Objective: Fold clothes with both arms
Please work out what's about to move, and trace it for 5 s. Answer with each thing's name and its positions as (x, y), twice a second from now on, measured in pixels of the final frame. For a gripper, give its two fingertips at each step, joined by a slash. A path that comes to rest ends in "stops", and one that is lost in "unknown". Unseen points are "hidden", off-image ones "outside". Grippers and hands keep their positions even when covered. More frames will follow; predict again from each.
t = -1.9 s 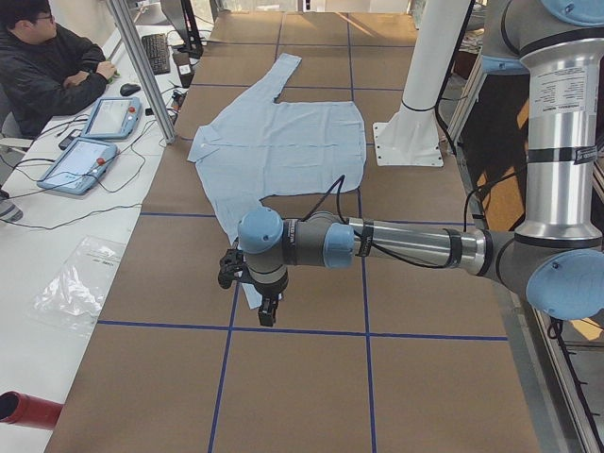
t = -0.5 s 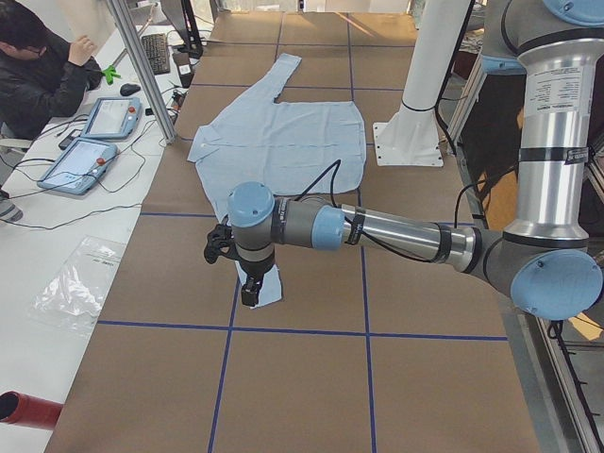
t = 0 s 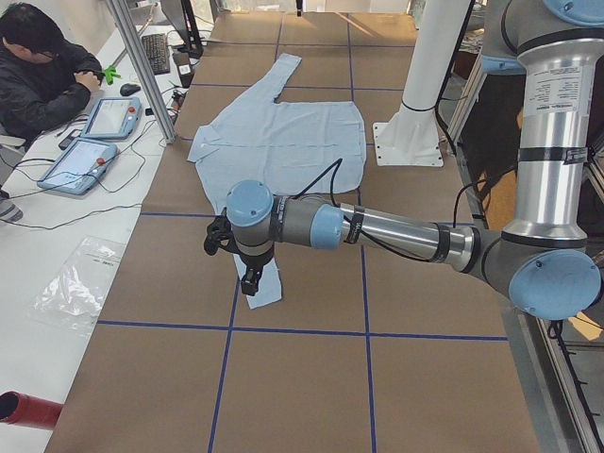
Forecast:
robot's right gripper: (299, 18)/(299, 12) (296, 34)/(297, 28) (296, 52)/(296, 44) (297, 59)/(296, 53) (297, 60)/(297, 56) (297, 60)/(297, 57) (297, 59)/(297, 58) (293, 57)/(293, 57) (280, 51)/(280, 51) (259, 68)/(259, 68) (243, 97)/(243, 97)

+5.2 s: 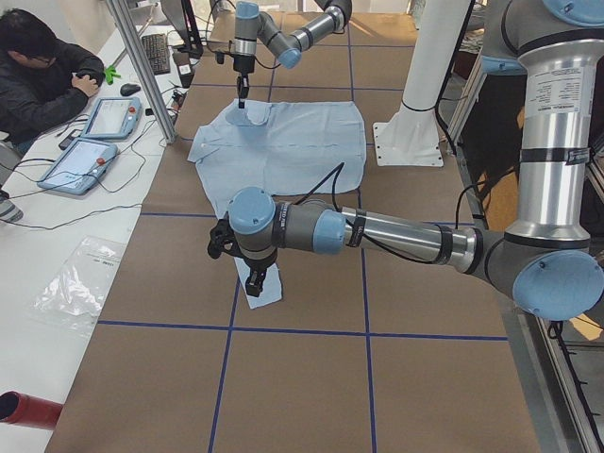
robot's left gripper: (259, 289)/(269, 257) (259, 298)/(269, 265) (258, 299)/(268, 267) (256, 295)/(266, 263) (254, 293)/(264, 261) (254, 295)/(264, 262) (255, 296)/(265, 263) (256, 296)/(265, 264) (256, 297)/(265, 264) (253, 296)/(263, 264) (248, 295)/(254, 263)
robot's right gripper: (242, 109)/(242, 109) (245, 135)/(245, 135) (250, 146)/(250, 145) (256, 154)/(250, 145) (255, 155)/(252, 144) (253, 160)/(256, 149) (253, 166)/(258, 155) (252, 169)/(256, 158) (250, 171)/(254, 160) (254, 178)/(257, 168) (254, 169)/(256, 158)

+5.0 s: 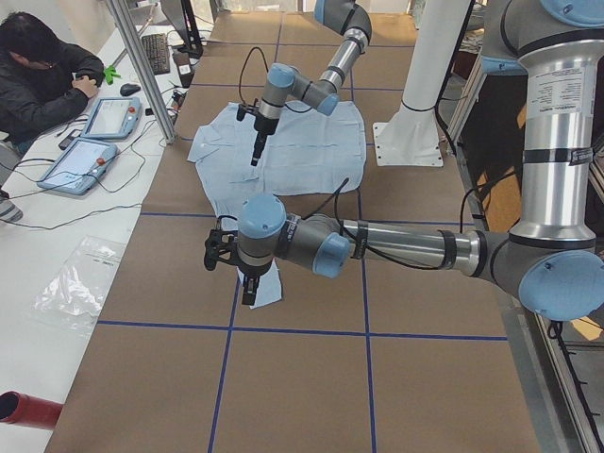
robot's left gripper: (248, 297)/(254, 264) (260, 304)/(258, 272) (276, 295)/(269, 267) (283, 301)/(274, 277) (277, 301)/(271, 284) (277, 302)/(272, 287) (278, 302)/(274, 289) (278, 300)/(275, 291) (276, 293)/(275, 291) (271, 268)/(270, 268) (240, 208)/(240, 208)
robot's right gripper: (254, 166)/(256, 155) (258, 135)/(260, 123) (269, 93)/(268, 83) (273, 80)/(271, 70) (273, 80)/(272, 70) (274, 80)/(272, 70) (274, 80)/(272, 70) (274, 80)/(272, 70) (274, 80)/(272, 70) (274, 78)/(273, 68) (275, 68)/(274, 57)

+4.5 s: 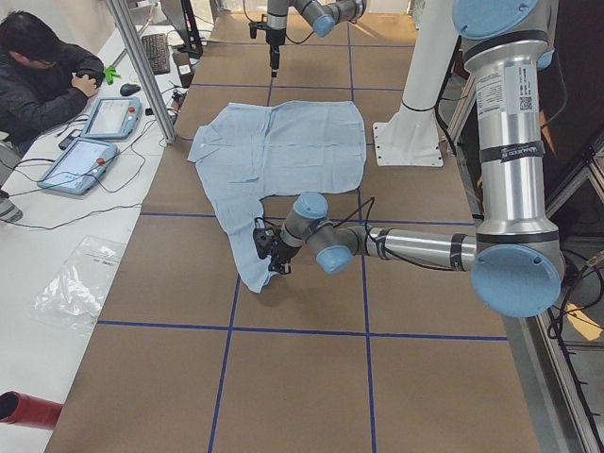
light blue shirt: (270, 163) (272, 159) (275, 154) (276, 152) stops
robot's left gripper: (271, 268)/(271, 268) (240, 209)/(240, 209) (221, 139)/(221, 139) (237, 115)/(237, 114) (249, 119)/(249, 118) (262, 111)/(262, 111) (265, 123)/(261, 108) (266, 131)/(262, 112) (284, 149)/(281, 130) (301, 158)/(298, 137) (303, 156)/(300, 135)
robot's right gripper: (274, 78)/(273, 68) (275, 68)/(274, 58) (277, 56)/(275, 45) (278, 52)/(275, 42) (278, 53)/(275, 42) (278, 52)/(275, 42) (278, 53)/(275, 42) (280, 55)/(278, 45) (298, 69)/(296, 61) (329, 97)/(328, 87) (344, 106)/(343, 95)

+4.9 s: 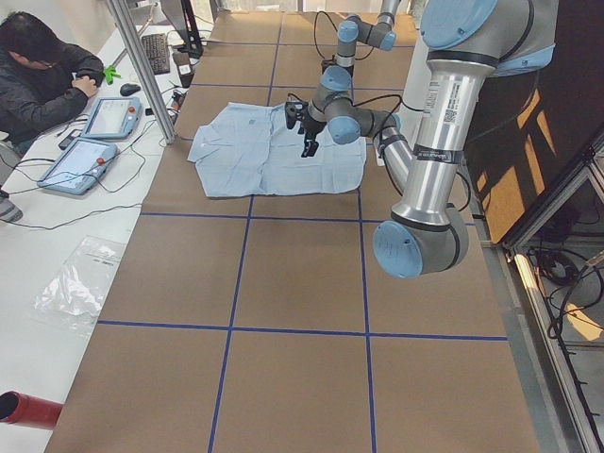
robot's left gripper: (303, 157)/(300, 135) (304, 154)/(301, 133) (303, 154)/(301, 133) (303, 154)/(301, 133) (303, 155)/(301, 134) (306, 157)/(303, 136) (344, 177)/(338, 159) (363, 186)/(356, 171) (362, 191)/(356, 179) (360, 195)/(355, 183) (359, 195)/(355, 185)

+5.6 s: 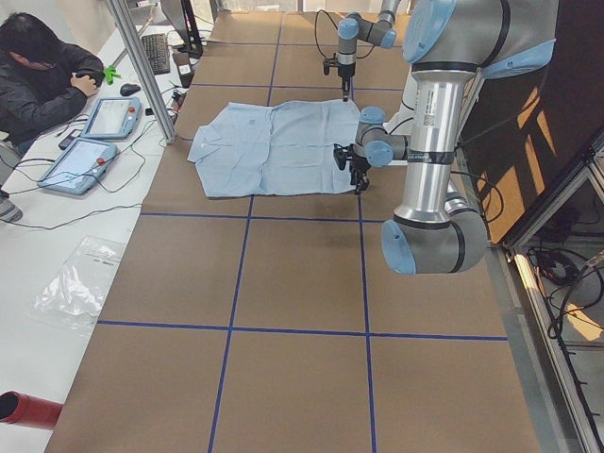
robot's left gripper: (357, 194)/(353, 185) (355, 194)/(352, 186) (354, 194)/(352, 188) (353, 190)/(353, 190) (348, 184)/(348, 184) (342, 182)/(342, 182) (338, 186)/(338, 186) (340, 181)/(340, 181) (342, 171)/(342, 171) (342, 167)/(342, 166) (333, 159)/(333, 159)
robot's right gripper: (345, 101)/(345, 101) (345, 101)/(345, 101) (345, 101)/(345, 101) (345, 101)/(345, 101) (343, 100)/(343, 100) (335, 93)/(335, 93) (330, 89)/(330, 89) (328, 87)/(328, 87) (326, 83)/(326, 83) (321, 78)/(321, 78) (314, 70)/(314, 70)

